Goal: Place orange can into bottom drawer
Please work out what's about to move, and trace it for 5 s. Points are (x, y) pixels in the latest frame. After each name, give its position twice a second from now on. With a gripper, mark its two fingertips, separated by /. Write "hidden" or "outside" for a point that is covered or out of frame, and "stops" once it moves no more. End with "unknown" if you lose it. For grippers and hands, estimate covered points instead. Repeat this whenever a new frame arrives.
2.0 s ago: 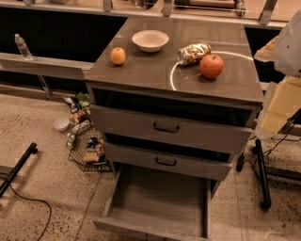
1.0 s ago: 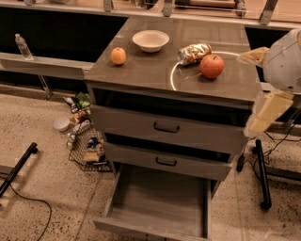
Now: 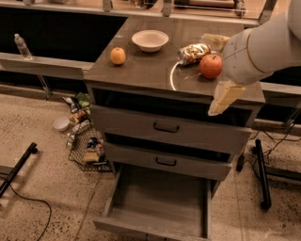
red apple: (212, 66) (212, 66) (212, 66) (212, 66) (212, 66) (212, 66) (212, 66) (212, 66) (212, 66) (219, 67) (222, 68)
robot gripper with yellow fingers: (202, 38)/(211, 114) (202, 36)/(209, 112) (209, 34)/(213, 109) (214, 28)/(221, 99) (217, 16)/(226, 84) (195, 15)/(206, 79) (178, 17)/(188, 77) (176, 18)/(188, 74) (177, 19)/(191, 71) (182, 21)/(199, 69) (179, 26)/(202, 72)

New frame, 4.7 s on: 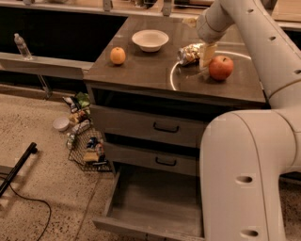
orange soda can: (193, 54) (193, 54) (190, 54) (186, 54) (182, 54) (186, 39) (192, 29) (214, 12) (221, 21) (221, 43) (222, 65)
robot gripper with yellow fingers: (183, 21)/(202, 69) (177, 29)/(201, 73) (173, 36)/(196, 72) (171, 42)/(189, 70) (168, 49)/(181, 67) (174, 30)/(187, 53) (181, 16)/(193, 44) (202, 1)/(212, 32) (209, 12)/(217, 42) (209, 30)/(217, 65) (209, 48)/(216, 87)

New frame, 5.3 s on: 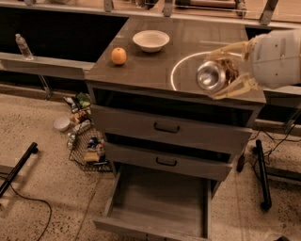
orange soda can: (217, 75) (201, 108) (185, 151) (181, 158) (177, 166) (180, 171) (186, 180) (188, 190) (187, 193) (183, 195) (175, 201)
robot gripper with yellow fingers: (205, 59)/(212, 97) (188, 94)/(196, 129) (173, 143)/(184, 172) (168, 153)/(180, 179) (163, 162)/(176, 185) (166, 169)/(181, 189) (172, 179)/(187, 196) (176, 192)/(191, 205) (175, 195)/(190, 207) (172, 198)/(186, 209) (165, 204)/(177, 213)

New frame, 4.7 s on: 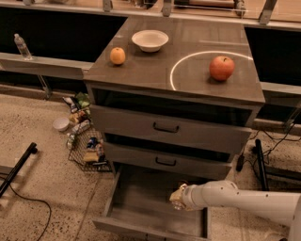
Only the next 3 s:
orange soda can: (181, 196) (172, 203) (165, 206) (161, 204) stops
robot gripper with yellow fingers: (170, 199)/(182, 209) (163, 206)/(174, 215) (157, 209)/(167, 217) (152, 207)/(162, 215) (151, 203)/(162, 217) (157, 199)/(169, 220) (170, 200)/(181, 224)

